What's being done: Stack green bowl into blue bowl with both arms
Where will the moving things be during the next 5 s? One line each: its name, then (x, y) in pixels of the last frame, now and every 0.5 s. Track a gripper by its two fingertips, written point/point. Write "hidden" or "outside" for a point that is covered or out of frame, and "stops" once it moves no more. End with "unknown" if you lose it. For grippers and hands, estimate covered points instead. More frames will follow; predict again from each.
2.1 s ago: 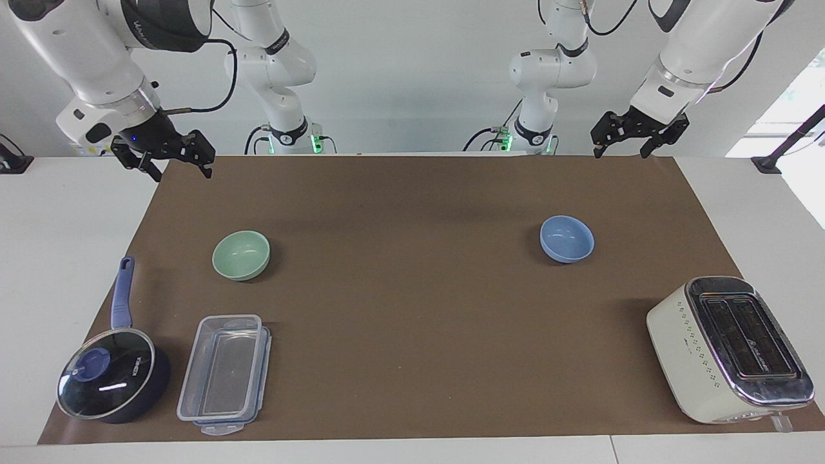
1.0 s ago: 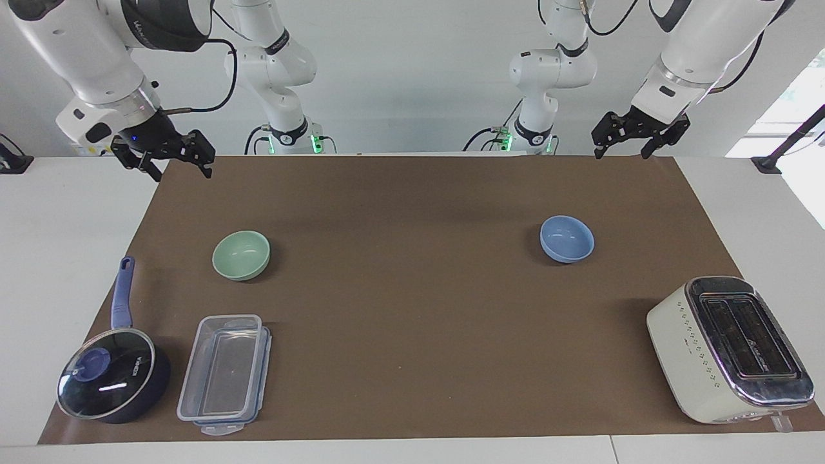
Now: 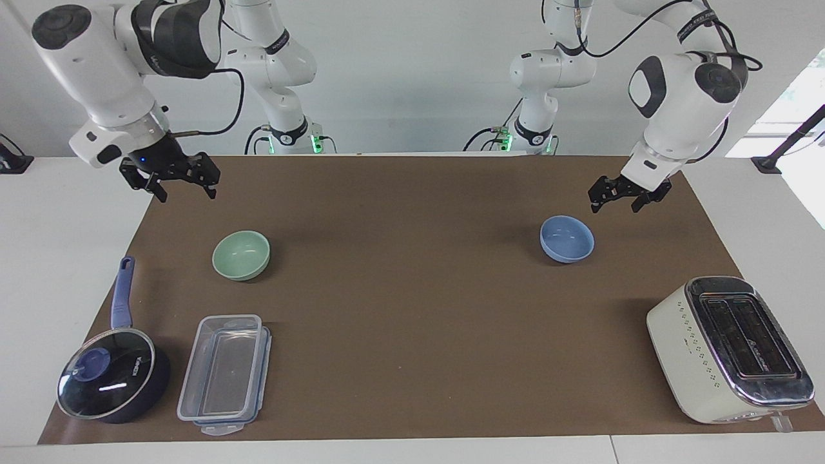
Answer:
green bowl: (241, 255) (241, 255) (241, 255) (241, 255) (241, 255) (241, 255) (241, 255) (241, 255) (241, 255) (251, 253) (278, 243)
blue bowl: (566, 238) (566, 238) (566, 238) (565, 240) (562, 242) (479, 238) (428, 229) (425, 232) stops
robot's left gripper: (595, 212)/(633, 211) (580, 238)/(611, 240) (577, 243)/(604, 246) (583, 245)/(592, 246) (589, 248)/(591, 249) (498, 245)/(500, 245) (448, 236)/(450, 236) (448, 238)/(449, 238) (446, 243)/(449, 243) (446, 229)/(478, 235) (536, 212)/(576, 215)
robot's right gripper: (164, 196)/(210, 193) (185, 208)/(226, 205) (202, 212)/(243, 209) (217, 230)/(256, 227) (207, 245)/(246, 241) (213, 246)/(252, 241) (212, 258)/(250, 249) (198, 262)/(235, 253) (214, 270)/(243, 262) (226, 265)/(228, 264) (245, 253)/(247, 252)

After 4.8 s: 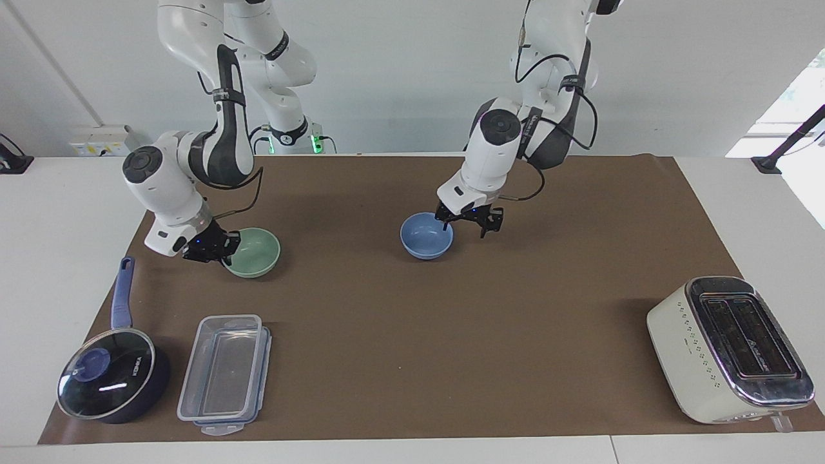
green bowl: (251, 253) (315, 233) (425, 224) (433, 227) (440, 223) (436, 223) (433, 224) (431, 225) (429, 227) stops
robot's left gripper: (482, 218)/(520, 223) (582, 198)/(623, 200) (591, 167)/(634, 169) (593, 158)/(636, 160) (597, 163)/(640, 164) stops
robot's right gripper: (230, 262)/(232, 261) (295, 243)/(297, 242) (402, 234)/(404, 234) (413, 237)/(415, 237) (415, 232)/(417, 232) (409, 233)/(411, 233) (409, 234)/(411, 234) (407, 235)/(409, 234) (406, 236)/(408, 236) (404, 237)/(410, 236) (381, 242)/(414, 235)

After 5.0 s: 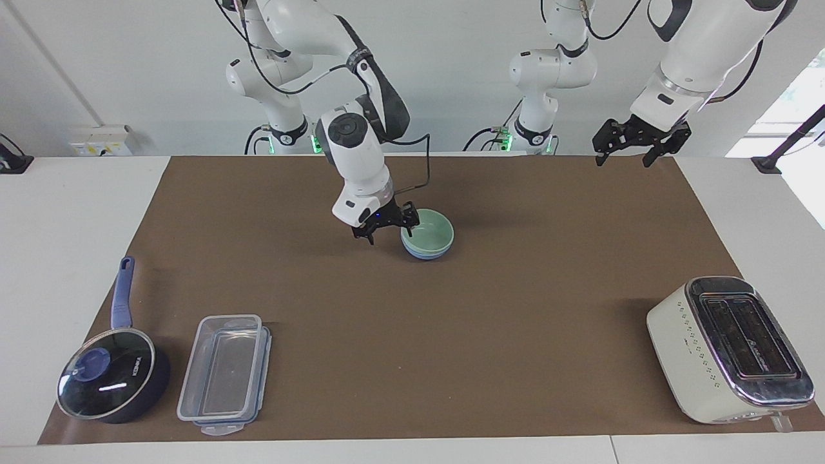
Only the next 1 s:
robot's right gripper: (377, 242)/(411, 235) (282, 224)/(326, 219) (206, 188)/(254, 185)

